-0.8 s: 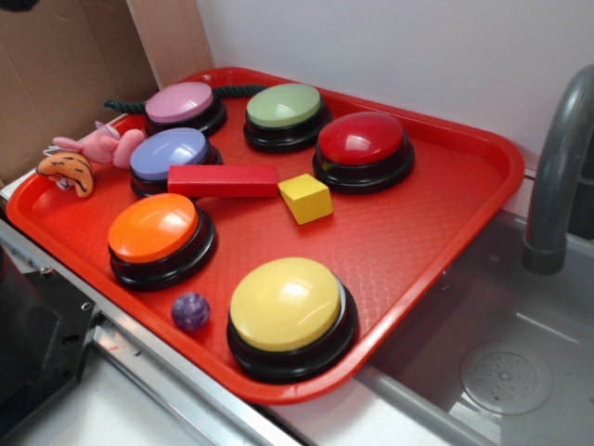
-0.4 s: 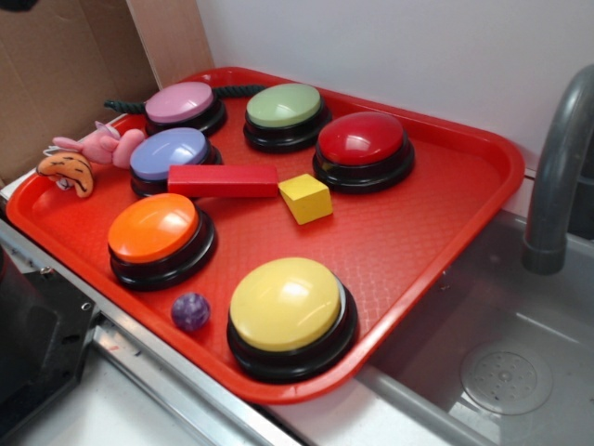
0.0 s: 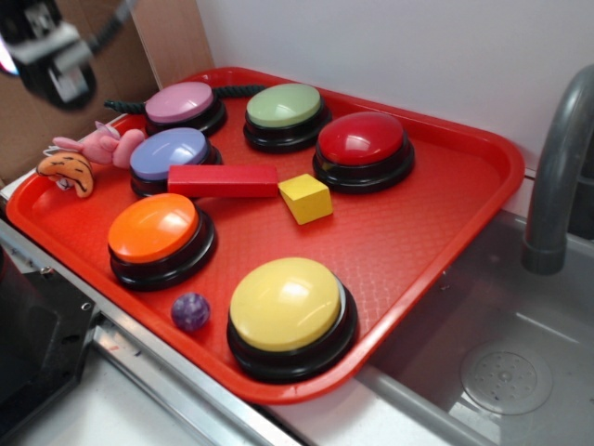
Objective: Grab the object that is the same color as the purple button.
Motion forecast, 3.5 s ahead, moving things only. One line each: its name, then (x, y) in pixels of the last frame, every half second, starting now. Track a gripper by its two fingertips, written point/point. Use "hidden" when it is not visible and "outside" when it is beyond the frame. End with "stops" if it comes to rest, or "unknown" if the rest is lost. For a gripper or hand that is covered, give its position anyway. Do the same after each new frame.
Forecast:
yellow button with black base: (292, 320) (292, 320) (292, 320) (294, 318) (298, 315) (302, 310) stops
robot's right gripper: (38, 74)/(83, 97) (107, 173)/(153, 203) (145, 237)/(198, 274) (154, 267)/(210, 307) (158, 290)/(216, 331) (161, 302)/(219, 342) (172, 307)/(206, 330) (169, 302)/(201, 323)

